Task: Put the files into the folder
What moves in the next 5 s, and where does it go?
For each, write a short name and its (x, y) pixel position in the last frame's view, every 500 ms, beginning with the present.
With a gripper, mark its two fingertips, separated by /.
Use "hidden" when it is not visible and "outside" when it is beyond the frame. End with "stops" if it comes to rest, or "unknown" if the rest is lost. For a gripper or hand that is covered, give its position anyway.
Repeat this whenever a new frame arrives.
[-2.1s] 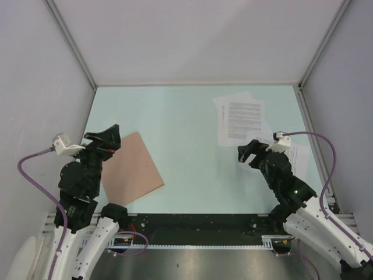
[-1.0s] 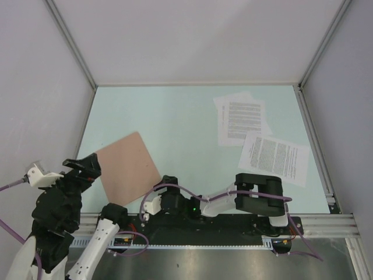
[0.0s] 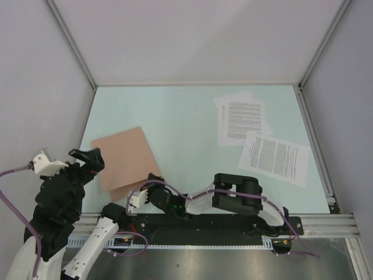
brown folder with metal clip: (126, 164) (145, 154) (162, 144) (164, 144) (153, 145) (152, 149) stops
robot's left gripper: (78, 161)/(97, 147) (92, 143)/(111, 129) (130, 146)/(146, 135) (139, 144)/(153, 133) (139, 143)/(153, 132) (140, 140)/(152, 131) (134, 146)/(146, 133) (136, 152)/(144, 139) (139, 149)/(146, 138) (144, 144)/(153, 135) (145, 142)/(150, 138)
robot's right gripper: (150, 173)/(150, 173) (169, 138)/(169, 138) (185, 154)/(185, 154) (186, 157)/(187, 157) (171, 161)/(174, 162) (182, 170)/(193, 168) (160, 146)/(168, 146) (162, 148)/(165, 149) (159, 147)/(161, 147) stops

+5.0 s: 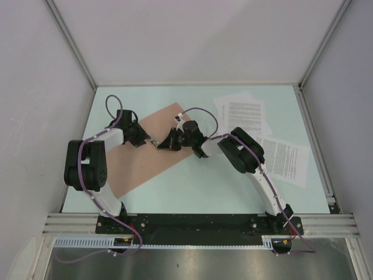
brown folder with metal clip: (152, 149) (152, 149) (152, 148) (152, 144) (152, 145) (153, 148) (154, 150) (153, 152) (154, 155) (156, 159) (157, 161)
robot's left gripper: (145, 142)/(150, 138) (148, 141)/(151, 138) (145, 139)/(149, 136) (148, 137)/(149, 136) (150, 137)/(150, 137) (150, 140)/(150, 140) (150, 142)/(150, 142) (149, 143)/(149, 143) (149, 146)/(149, 146) (145, 154)/(152, 150) (146, 167)/(146, 167)
robot's right gripper: (158, 148)/(158, 148) (159, 147)/(159, 147) (160, 145)/(160, 145) (157, 147)/(157, 147) (155, 151)/(159, 150) (159, 152)/(161, 152) (156, 151)/(158, 151) (156, 154)/(157, 154) (158, 157)/(158, 157) (160, 166)/(160, 166) (162, 166)/(162, 166)

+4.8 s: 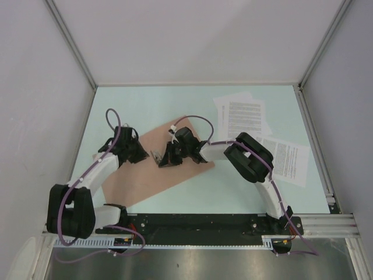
brown folder with metal clip: (156, 160) (159, 162) (161, 162) (162, 162) stops
robot's left gripper: (145, 157)/(148, 155) (144, 167)/(144, 167) (151, 150)/(156, 148) (157, 154)/(161, 153) (159, 151)/(159, 151) (161, 150)/(161, 150) (159, 150)/(161, 149) (142, 131)/(154, 129) (135, 138)/(147, 135) (139, 149)/(152, 146) (170, 172)/(180, 168)
robot's right gripper: (160, 166)/(160, 166) (166, 167)/(166, 167) (167, 167)/(167, 167) (167, 166)/(167, 166) (169, 165)/(169, 165) (171, 163)/(171, 163) (171, 161)/(171, 161) (167, 158)/(174, 160) (150, 153)/(157, 153) (148, 138)/(158, 138) (196, 128)/(209, 130)

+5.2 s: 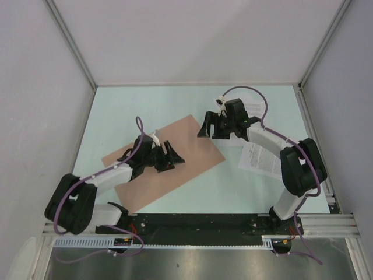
printed white paper sheet: (274, 159) (274, 159) (274, 159) (274, 159) (274, 159) (274, 159) (274, 159) (274, 159) (274, 159) (271, 157) (267, 155)
robot's left gripper: (174, 166)/(184, 160) (173, 147)/(181, 139) (166, 134)/(176, 127) (155, 128)/(168, 120) (128, 110)/(143, 102) (142, 143)/(156, 139) (165, 142)/(180, 141) (233, 139)/(247, 140) (255, 158)/(269, 161) (255, 151)/(270, 155) (235, 138)/(250, 143)
robot's right gripper: (199, 135)/(212, 137) (208, 140)/(221, 142) (200, 143)/(213, 145) (201, 141)/(214, 143) (161, 152)/(170, 150) (141, 140)/(149, 136) (200, 124)/(215, 129) (271, 154)/(285, 170) (299, 159)/(309, 177) (296, 161)/(307, 178) (255, 155)/(269, 168)

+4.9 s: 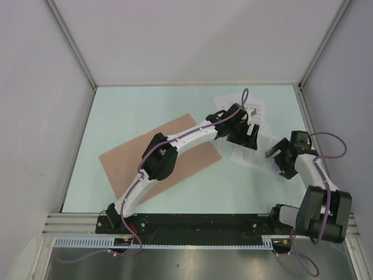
printed white paper sheet: (267, 155) (268, 156) (270, 156) (268, 156) (263, 155) (263, 155) (265, 155) (262, 151) (260, 149) (257, 147) (256, 146)
robot's left gripper: (241, 143)/(256, 148) (235, 146)/(250, 151) (251, 165)/(265, 173) (245, 159)/(259, 165) (236, 148)/(250, 152) (238, 149)/(253, 155) (247, 154)/(261, 157) (245, 153)/(260, 155) (242, 152)/(256, 154) (240, 150)/(253, 152) (239, 150)/(252, 151)
robot's right gripper: (267, 157)/(280, 172) (266, 133)/(283, 143) (270, 124)/(286, 132) (268, 130)/(283, 139) (257, 143)/(271, 153) (285, 151)/(299, 165) (287, 159)/(301, 174) (276, 150)/(288, 164) (267, 152)/(276, 167) (266, 147)/(275, 161) (270, 142)/(279, 154)

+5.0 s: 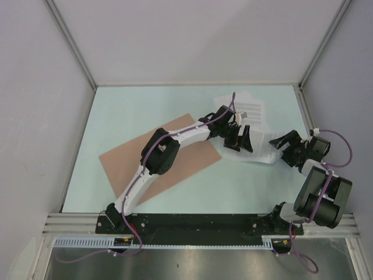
printed white paper sheet: (256, 146) (255, 143) (254, 140) (252, 138) (251, 137) (250, 137) (246, 135) (246, 136) (247, 136) (248, 134) (249, 132)
robot's left gripper: (239, 150)/(252, 151) (239, 150)/(251, 152) (239, 150)/(250, 152) (237, 148)/(250, 150) (236, 145)/(250, 145) (237, 143)/(251, 142) (237, 142)/(250, 140) (237, 142)/(249, 140) (237, 142)/(249, 140) (228, 138)/(242, 138) (211, 146)/(225, 146)
robot's right gripper: (270, 141)/(280, 153) (275, 136)/(285, 147) (277, 133)/(288, 142) (278, 134)/(289, 145) (277, 120)/(290, 130) (270, 126)/(284, 135) (257, 130)/(270, 139) (255, 132)/(263, 145) (256, 126)/(261, 139) (263, 136)/(263, 136) (264, 131)/(264, 131)

